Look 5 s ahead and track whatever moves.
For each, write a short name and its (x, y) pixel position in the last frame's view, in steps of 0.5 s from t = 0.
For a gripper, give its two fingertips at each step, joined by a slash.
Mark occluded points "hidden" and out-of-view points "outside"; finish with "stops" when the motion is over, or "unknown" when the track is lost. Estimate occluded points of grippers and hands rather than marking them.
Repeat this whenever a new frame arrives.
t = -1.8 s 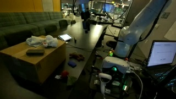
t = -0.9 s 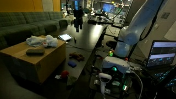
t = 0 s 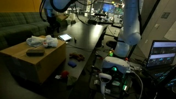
white plush toy: (51, 42) (51, 42) (51, 42) (51, 42) (50, 42) (51, 41) (55, 36) (66, 39) (75, 42) (78, 46) (78, 48)
gripper: (58, 32)/(53, 37) (55, 36)/(51, 41) (55, 39)/(51, 44) (56, 42)/(52, 47) (54, 43)/(52, 46) (53, 44)/(53, 44) (59, 38)/(59, 38) (70, 39)/(69, 39) (78, 44)/(78, 44) (81, 48)/(80, 48) (80, 49)/(79, 49)

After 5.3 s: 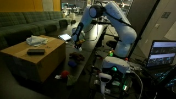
brown plush animal: (77, 56) (77, 56) (77, 56) (77, 56) (77, 56) (77, 56) (77, 56) (77, 56) (76, 52) (72, 45) (67, 37)
gripper: (80, 50)/(79, 50) (80, 49)/(76, 51) (77, 49)/(74, 52) (77, 50)/(73, 53) (78, 52)/(75, 55) (78, 53)/(75, 56) (77, 55)/(75, 57) (76, 55)/(75, 56) (75, 52)/(75, 52) (75, 45)/(74, 45) (67, 36)/(66, 36)

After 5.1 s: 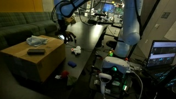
brown plush animal: (66, 35) (55, 38) (55, 42) (55, 40) stops
gripper: (64, 34)/(63, 35) (55, 38)/(54, 39) (54, 42)/(54, 43) (55, 39)/(54, 40) (54, 41)/(54, 42) (54, 38)/(50, 41) (49, 32)/(44, 37) (44, 32)/(39, 37) (41, 34)/(37, 39) (40, 37)/(38, 42) (41, 39)/(39, 44)

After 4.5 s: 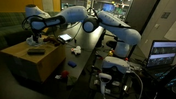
white cloth: (36, 41) (36, 41) (33, 40) (29, 39) (26, 37) (28, 33) (34, 29) (44, 30) (52, 33) (60, 36) (68, 40)
gripper: (41, 37)/(38, 42) (41, 39)/(39, 44) (39, 41)/(39, 42) (37, 40)/(36, 41) (30, 36)/(30, 38) (31, 30)/(30, 32) (36, 27)/(35, 28) (46, 27)/(45, 27) (51, 28)/(50, 28) (58, 28)/(57, 29) (69, 37)/(68, 38)

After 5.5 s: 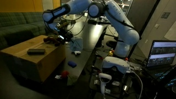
white cloth: (76, 45) (77, 48) (77, 51) (78, 54) (78, 57) (79, 60) stops
gripper: (75, 41)/(74, 42) (76, 45)/(75, 46) (78, 49)/(77, 50) (81, 56)/(80, 57) (79, 56)/(78, 57) (80, 56)/(76, 58) (79, 56)/(75, 59) (75, 59)/(72, 62) (71, 62)/(67, 68) (75, 61)/(70, 66) (75, 62)/(70, 66)

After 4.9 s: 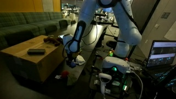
blue sponge: (71, 64) (71, 64) (71, 64) (71, 64) (71, 64) (71, 64) (71, 64) (70, 64) (67, 65) (64, 67) (65, 63)
gripper: (75, 62)/(70, 67) (75, 62)/(71, 66) (75, 64)/(71, 68) (74, 63)/(70, 67) (73, 61)/(70, 65) (74, 62)/(71, 66) (74, 62)/(71, 66) (71, 63)/(69, 65) (67, 66)/(67, 67) (65, 70)/(65, 71) (66, 63)/(66, 64)

